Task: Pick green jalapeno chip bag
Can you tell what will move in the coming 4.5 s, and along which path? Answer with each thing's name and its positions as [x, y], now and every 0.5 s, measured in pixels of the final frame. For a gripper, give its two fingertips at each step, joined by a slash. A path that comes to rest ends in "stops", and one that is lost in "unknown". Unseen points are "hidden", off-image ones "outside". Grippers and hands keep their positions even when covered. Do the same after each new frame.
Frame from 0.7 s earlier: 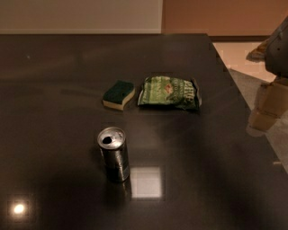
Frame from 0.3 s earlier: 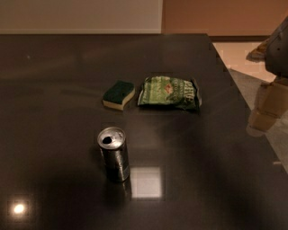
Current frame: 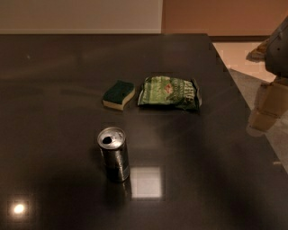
green jalapeno chip bag: [170, 93] [170, 93] [170, 93] [170, 93] [170, 93] [170, 93] [170, 92] [171, 88] [172, 82] [172, 73]
robot gripper: [255, 132]/[250, 57] [223, 119]/[218, 58] [199, 110]/[194, 59] [190, 108]/[185, 62] [185, 108]/[180, 65] [182, 107]/[179, 70] [179, 103]/[177, 79] [179, 96]/[178, 81] [180, 88]/[179, 76] [181, 78]/[179, 67]

